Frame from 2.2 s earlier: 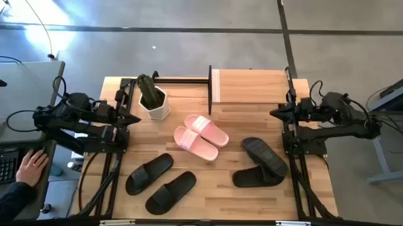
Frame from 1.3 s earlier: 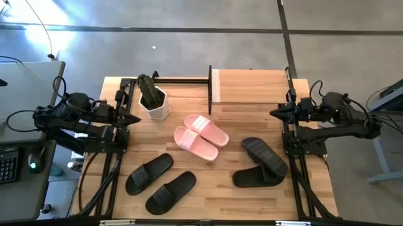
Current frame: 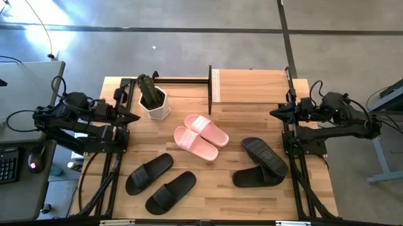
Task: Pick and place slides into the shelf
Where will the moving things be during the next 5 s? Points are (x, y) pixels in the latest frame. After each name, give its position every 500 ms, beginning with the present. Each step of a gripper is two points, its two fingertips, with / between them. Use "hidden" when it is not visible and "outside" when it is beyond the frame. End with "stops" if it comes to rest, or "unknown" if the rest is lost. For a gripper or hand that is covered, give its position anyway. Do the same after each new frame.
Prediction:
robot's left gripper: (142, 118)/(142, 118) (141, 112)/(141, 112) (156, 124)/(156, 124) (153, 124)/(153, 124) (164, 133)/(164, 133) (178, 153)/(178, 153) (180, 156)/(180, 156) (180, 154)/(180, 154) (181, 153)/(180, 155) (183, 149)/(180, 155) (183, 149)/(180, 154)
robot's right gripper: (268, 114)/(268, 114) (268, 113)/(268, 113) (302, 106)/(302, 106) (274, 132)/(274, 132) (280, 163)/(280, 163) (296, 177)/(296, 177) (286, 181)/(288, 176) (284, 178)/(287, 170) (283, 177)/(286, 169) (281, 177)/(284, 169) (280, 173)/(282, 167)

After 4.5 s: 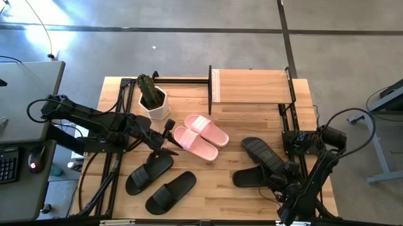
black slide sandal: (264, 158) (260, 154) (255, 150) (252, 143) (252, 122) (253, 101) (249, 86) (238, 80) (235, 80) (235, 82) (237, 84)
robot's right gripper: (281, 177)/(284, 169) (280, 173)/(282, 167) (279, 170)/(280, 169) (270, 159)/(271, 157) (270, 107)/(270, 107) (268, 101)/(269, 101) (251, 109)/(252, 109) (241, 99)/(242, 99) (238, 100)/(238, 100) stops

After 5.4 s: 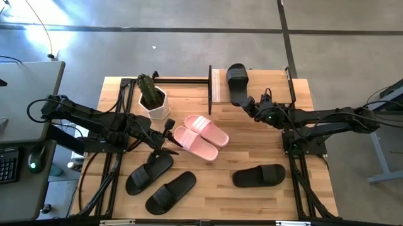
robot's right gripper: (237, 101)/(240, 105) (241, 102)/(244, 106) (240, 108)/(243, 111) (240, 114)/(242, 118) (240, 131)/(239, 134) (255, 119)/(248, 116) (247, 147)/(249, 143) (244, 170)/(250, 167) (251, 186)/(258, 185) (262, 184)/(268, 183) (258, 178)/(265, 178)

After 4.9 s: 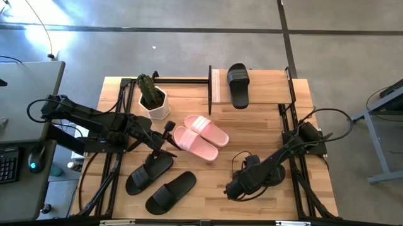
black slide sandal: (259, 176) (259, 176) (259, 176) (259, 176) (259, 176) (259, 175) (246, 172) (220, 150) (234, 86) (264, 62) (267, 73)
robot's left gripper: (182, 151)/(178, 157) (181, 151)/(178, 157) (181, 151)/(178, 157) (181, 151)/(178, 157) (182, 151)/(178, 157) (182, 151)/(178, 157) (182, 151)/(178, 157) (180, 155)/(176, 161) (181, 155)/(177, 161) (186, 144)/(183, 151) (186, 142)/(184, 149)
robot's right gripper: (258, 178)/(265, 178) (265, 178)/(271, 177) (265, 176)/(271, 175) (264, 174)/(270, 174) (265, 177)/(271, 176) (270, 177)/(270, 177) (258, 175)/(258, 175) (227, 145)/(227, 145) (247, 70)/(247, 70) (276, 45)/(276, 45) (273, 65)/(273, 65)

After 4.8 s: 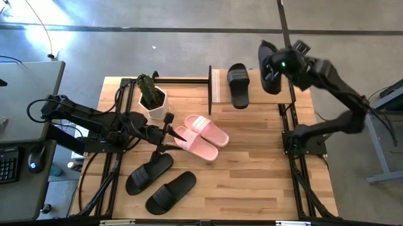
black slide sandal: (269, 68) (263, 81) (259, 84) stops
robot's left gripper: (186, 142)/(184, 149) (186, 142)/(184, 149) (187, 141)/(185, 148) (187, 141)/(185, 148) (187, 141)/(185, 148) (187, 141)/(184, 148) (187, 141)/(184, 148) (184, 143)/(182, 149) (175, 141)/(173, 146) stops
robot's right gripper: (278, 57)/(278, 57) (270, 71)/(270, 71) (264, 74)/(264, 74) (263, 77)/(263, 76) (261, 79)/(262, 76) (265, 77)/(267, 74) (261, 80)/(263, 76) (247, 100)/(247, 96) (222, 121)/(222, 117) (197, 143)/(196, 139) (194, 143)/(193, 140)

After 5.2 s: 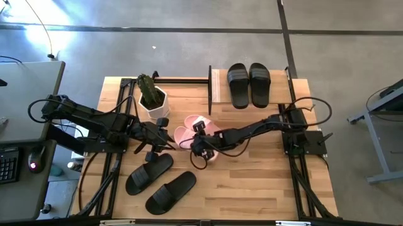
pink slide sandal: (195, 143) (195, 143) (195, 143) (194, 143) (192, 145) (209, 151) (223, 162) (216, 173) (212, 172) stops
robot's right gripper: (194, 141)/(193, 138) (193, 142)/(192, 139) (193, 141)/(191, 138) (192, 142)/(191, 139) (189, 139)/(189, 139) (205, 144)/(205, 144) (230, 163)/(230, 163) (218, 163)/(218, 163) (214, 166)/(214, 165) (214, 165)/(214, 160) (209, 139)/(209, 134)

